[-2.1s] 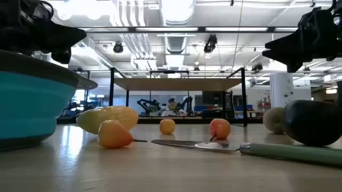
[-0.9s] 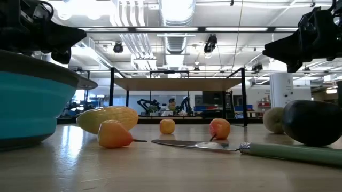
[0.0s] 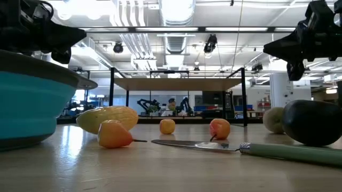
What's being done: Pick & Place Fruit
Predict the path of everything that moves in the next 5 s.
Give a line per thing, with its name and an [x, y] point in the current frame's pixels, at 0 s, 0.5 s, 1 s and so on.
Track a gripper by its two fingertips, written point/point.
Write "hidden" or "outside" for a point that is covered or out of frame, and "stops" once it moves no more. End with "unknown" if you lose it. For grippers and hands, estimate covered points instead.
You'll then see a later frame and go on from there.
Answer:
robot's left gripper: [87, 41]/[85, 40] [87, 42]/[85, 39] [87, 38]/[86, 35] [87, 22]/[84, 15] [93, 22]/[87, 3] [95, 18]/[93, 2] [84, 22]/[84, 8] [67, 37]/[69, 22] [51, 53]/[51, 41] [34, 58]/[23, 47] [24, 76]/[5, 70]
robot's right gripper: [264, 48]/[263, 50] [266, 27]/[265, 31] [275, 3]/[273, 8] [268, 3]/[266, 10] [257, 17]/[255, 25] [257, 16]/[254, 27] [259, 11]/[255, 24] [261, 4]/[257, 16] stops

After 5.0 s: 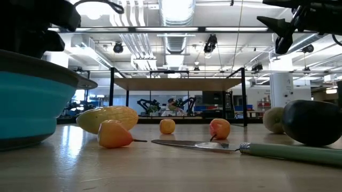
teal collapsible bowl: [26, 99] [26, 99] [20, 92] [38, 69] [74, 40] [126, 47] [150, 54] [159, 47] [161, 47] [160, 52] [155, 59]
robot's left gripper: [24, 76]/[5, 70] [5, 100]/outside outside outside [48, 49]/[49, 48] [100, 54]/[101, 53] [123, 58]/[124, 57] [134, 50]/[134, 49] [138, 47]/[139, 46] [133, 50]/[134, 49] [128, 61]/[129, 61]

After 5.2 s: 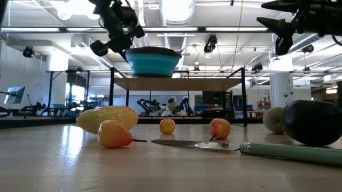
robot's left gripper: [127, 62]/[128, 61] [125, 68]/[127, 67] [126, 67]/[130, 65] [126, 61]/[135, 56] [121, 61]/[130, 56] [119, 54]/[127, 49] [111, 36]/[118, 31] [117, 35]/[123, 28] [121, 35]/[126, 24] [114, 33]/[119, 21] [106, 35]/[111, 23]
robot's right gripper: [260, 7]/[256, 18] [261, 5]/[256, 20] [261, 5]/[256, 20] [261, 4]/[255, 21] [262, 2]/[255, 22] outside/[255, 12] outside/[250, 6] outside/[252, 11] [272, 10]/[256, 30] [290, 53]/[260, 66] [303, 98]/[270, 102]

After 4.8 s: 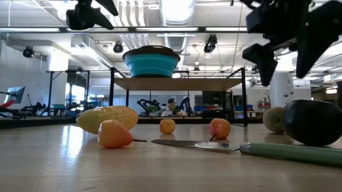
brown kiwi: [277, 121] [276, 120] [289, 119] [283, 120] [287, 120] [288, 120] [288, 120] [289, 120] [289, 120] [286, 114] [258, 70]
robot's left gripper: [112, 28]/[117, 15] [102, 45]/[107, 33] [103, 46]/[108, 34] [103, 46]/[108, 34] [103, 46]/[108, 34] [103, 46]/[108, 34] [103, 46]/[108, 34] [103, 46]/[108, 34] [103, 46]/[108, 34] [103, 46]/[108, 34] [99, 54]/[105, 39]
robot's right gripper: [299, 80]/[266, 88] [302, 113]/[269, 114] [309, 122]/[272, 120] [303, 116]/[271, 114] [297, 116]/[275, 115] [280, 117]/[276, 113] [279, 118]/[287, 115] [291, 128]/[300, 123] [296, 127]/[301, 124] [291, 119]/[293, 118] [255, 68]/[259, 77]

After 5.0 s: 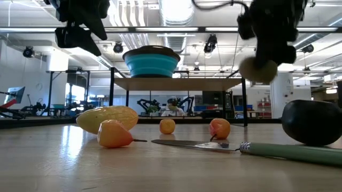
brown kiwi: [258, 70] [231, 39] [205, 8] [192, 0] hidden hidden [157, 0] hidden hidden hidden [139, 0]
robot's left gripper: [99, 54]/[105, 39] [115, 46]/[120, 24] [140, 26]/outside [156, 12]/outside outside outside [156, 0]/outside outside outside outside outside
robot's right gripper: [255, 68]/[259, 77] [220, 17]/[223, 35] outside/[198, 12] outside outside outside outside outside outside outside outside/[137, 0]

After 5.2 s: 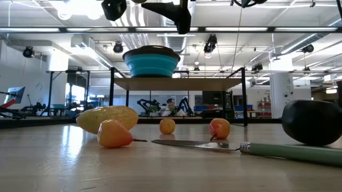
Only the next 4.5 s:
brown kiwi: [139, 0] [137, 5] [135, 9] [137, 24] [141, 46] [146, 57] [148, 61] [148, 65] [149, 67] [149, 68]
robot's left gripper: outside outside [140, 3]/outside [137, 28]/[142, 19] [141, 48]/[147, 43] [143, 57]/[150, 54] [145, 65]/[153, 62] [144, 69]/[152, 66] stops
robot's right gripper: outside/[142, 4] outside/[154, 1] outside/[165, 7] outside/[167, 20] [165, 16]/[171, 31] [166, 20]/[173, 35] [168, 25]/[174, 37] [168, 24]/[174, 38] [167, 22]/[173, 38] [169, 19]/[174, 32]

